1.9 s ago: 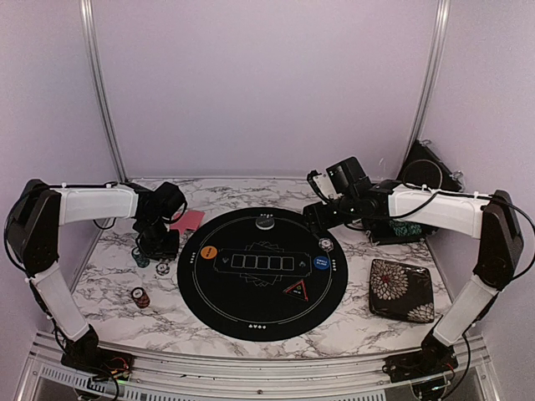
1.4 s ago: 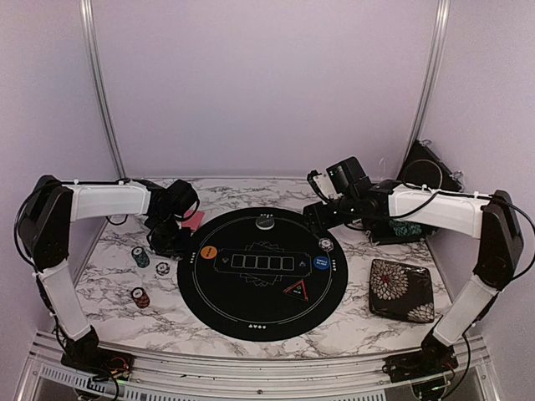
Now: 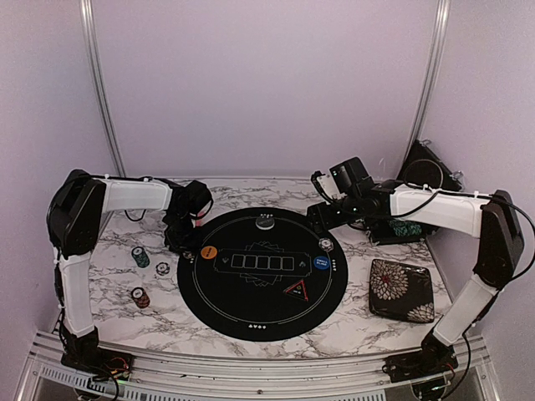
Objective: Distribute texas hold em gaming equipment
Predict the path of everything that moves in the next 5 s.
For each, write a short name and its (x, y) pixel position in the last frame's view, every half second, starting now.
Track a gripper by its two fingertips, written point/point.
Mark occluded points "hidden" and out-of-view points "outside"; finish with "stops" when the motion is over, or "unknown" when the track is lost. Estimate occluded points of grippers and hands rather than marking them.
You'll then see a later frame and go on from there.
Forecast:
left gripper: (181, 253)/(196, 251) (181, 253)/(196, 251) (180, 253)/(197, 251) (178, 252)/(199, 249) (168, 254)/(192, 251) (157, 257)/(183, 253) (152, 262)/(178, 257) (150, 264)/(175, 260) (150, 267)/(174, 264) (152, 270)/(173, 267) (155, 269)/(171, 267)

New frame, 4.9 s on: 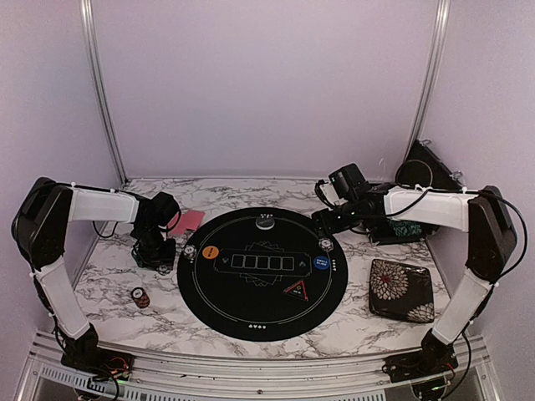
white poker chip stack: (163, 268) (163, 268) (164, 269) (165, 270) (166, 270) (177, 265) (204, 264) (227, 266) (241, 268) stops
left gripper: (155, 269)/(171, 267) (155, 269)/(171, 267) (156, 270)/(172, 268) (157, 270)/(173, 268) (159, 270)/(174, 268) (169, 264)/(184, 263) (197, 263)/(212, 262) (219, 266)/(234, 265) (233, 266)/(249, 266) (231, 264)/(252, 263) (216, 233)/(242, 224)
right gripper: (313, 225)/(323, 236) (313, 225)/(323, 236) (313, 225)/(323, 236) (313, 225)/(323, 236) (313, 225)/(323, 236) (313, 225)/(323, 237) (313, 226)/(323, 239) (312, 228)/(322, 240) (311, 229)/(321, 242) (311, 231)/(320, 243) (298, 231)/(308, 244)

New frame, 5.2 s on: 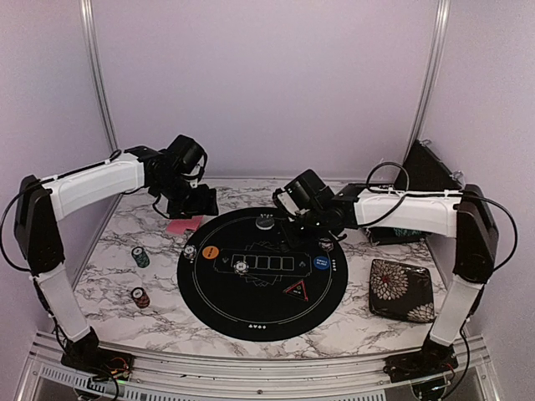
left gripper: (196, 215)/(217, 210) (174, 216)/(194, 209) (173, 217)/(192, 210) (172, 219)/(191, 211) (171, 219)/(191, 211) (171, 218)/(191, 211) (172, 219)/(191, 213) stops
right gripper: (278, 239)/(290, 251) (227, 264)/(238, 279) (228, 265)/(238, 278) (230, 265)/(238, 277) (231, 265)/(239, 275) (232, 263)/(240, 274) (246, 246)/(253, 256) (260, 228)/(266, 238) (273, 213)/(278, 222) stops

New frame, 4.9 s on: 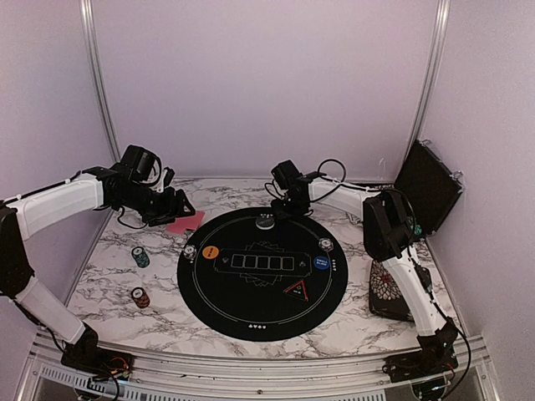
left gripper: (176, 220)/(196, 213) (176, 219)/(196, 212) (176, 219)/(196, 211) (171, 222)/(191, 215) (153, 232)/(175, 224) (134, 242)/(157, 232) (125, 248)/(150, 238) (124, 252)/(149, 243) (125, 255)/(149, 247) stops
right gripper: (273, 211)/(278, 220) (273, 208)/(278, 219) (274, 200)/(280, 213) (279, 190)/(285, 206) (286, 197)/(294, 212) (293, 204)/(303, 217) (296, 207)/(307, 220) stops

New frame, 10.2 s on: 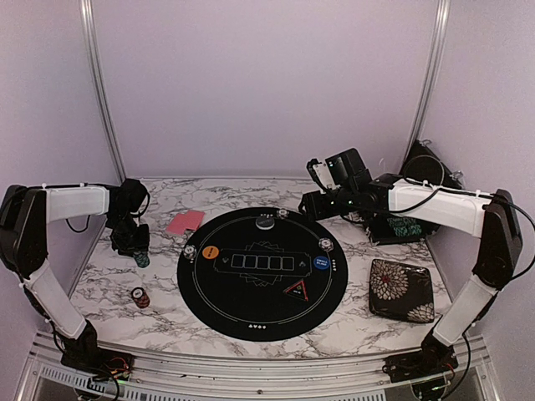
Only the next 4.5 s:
small green poker chip stack: (139, 253) (139, 253) (138, 251) (150, 250) (181, 249) (212, 248) (233, 256) (250, 263) stops
left gripper: (132, 256)/(146, 251) (132, 255)/(146, 251) (132, 253)/(146, 249) (143, 252)/(157, 247) (174, 249)/(188, 247) (205, 247)/(220, 246) (225, 256)/(240, 255) (242, 263)/(257, 263) (242, 263)/(259, 263) (239, 262)/(262, 262)
right gripper: (299, 208)/(310, 221) (299, 208)/(310, 221) (299, 208)/(310, 221) (301, 209)/(312, 222) (306, 213)/(317, 227) (312, 217)/(322, 231) (314, 217)/(325, 231) stops

